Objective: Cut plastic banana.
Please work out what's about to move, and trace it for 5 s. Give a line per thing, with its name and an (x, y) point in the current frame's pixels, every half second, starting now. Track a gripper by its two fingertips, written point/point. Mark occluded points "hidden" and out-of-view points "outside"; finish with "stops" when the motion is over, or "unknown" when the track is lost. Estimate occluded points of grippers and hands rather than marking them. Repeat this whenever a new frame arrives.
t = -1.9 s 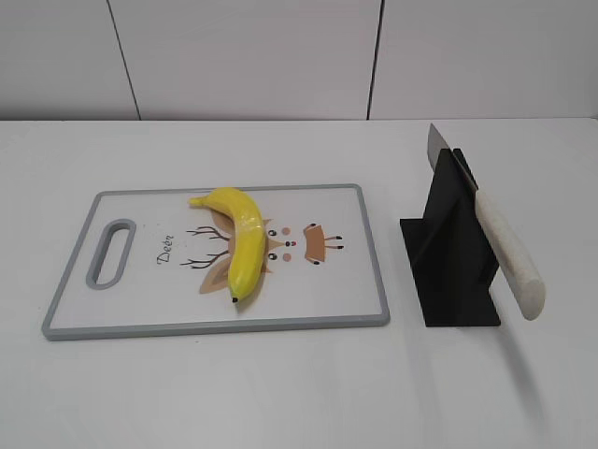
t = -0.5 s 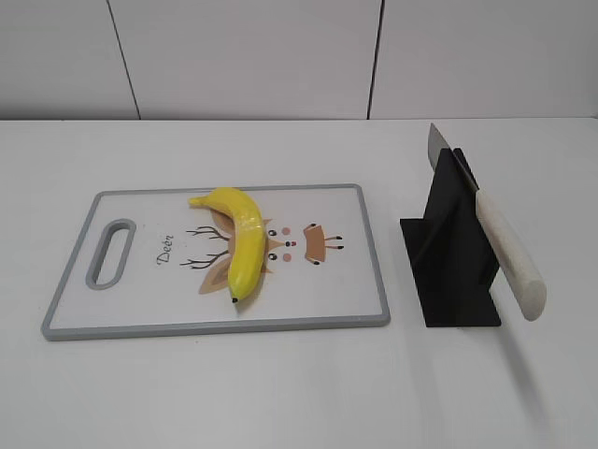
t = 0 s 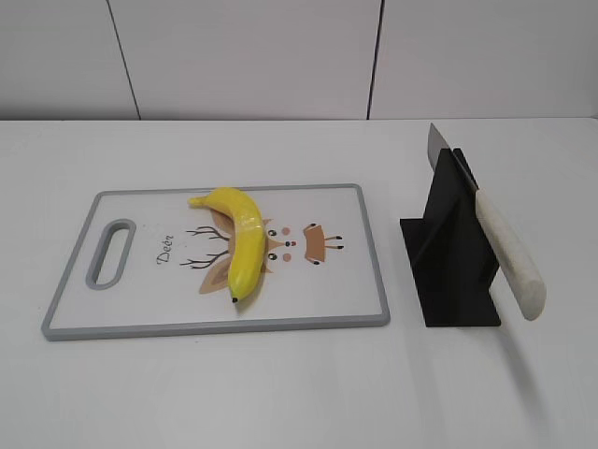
knife with white handle: (486, 217) (486, 217) (486, 217) (489, 216) (492, 175) (486, 64) (413, 24) (327, 61) (277, 115) (243, 132) (255, 138)
robot's left gripper: outside outside outside outside outside outside outside outside/(9, 125) (123, 81)/(128, 128) (146, 124)/(148, 158) (167, 141)/(167, 142)
robot's right gripper: outside outside (512, 222)/(581, 222) (489, 294)/(523, 294) (504, 246)/(525, 247) (503, 104)/(522, 103) (476, 53)/(485, 42) (410, 108)/(413, 97) (358, 146)/(356, 135) (336, 147)/(333, 136) (343, 146)/(342, 135)

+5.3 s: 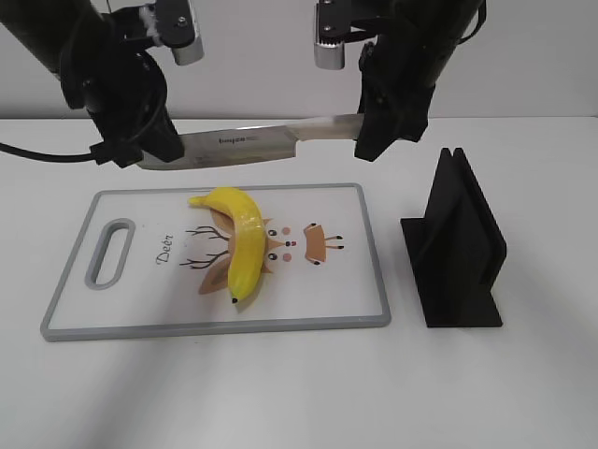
knife with white handle: (263, 141) (273, 172) (283, 202) (275, 161) (267, 120) (268, 83) (307, 62) (346, 40) (418, 89) (495, 136) (536, 174)
robot's left gripper: (180, 155)/(180, 155) (205, 226)/(205, 227) (209, 222)/(209, 223) (180, 106)/(180, 107) (188, 90)/(191, 109) (180, 1)/(203, 62) outside outside outside outside outside
robot's right gripper: (362, 159)/(361, 148) (353, 232)/(352, 223) (354, 218)/(353, 208) (350, 113)/(349, 100) (345, 111)/(345, 98) (344, 109)/(344, 98) (346, 84)/(353, 75) (363, 54)/(378, 53) (440, 152)/(457, 150) (537, 212)/(559, 211) (576, 261)/outside

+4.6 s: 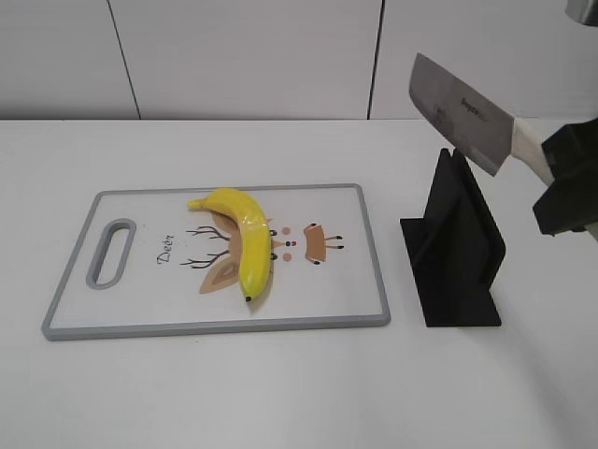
knife with white handle: (509, 144) (541, 180) (529, 165) (519, 189) (508, 214) (500, 234) (496, 238) stops
robot's right gripper: (548, 223)/(570, 222) (579, 258)/outside (544, 234)/(567, 235) (527, 245)/(549, 246) (514, 271)/(535, 272) (498, 301)/(520, 303) (471, 278)/(540, 278) outside outside outside outside

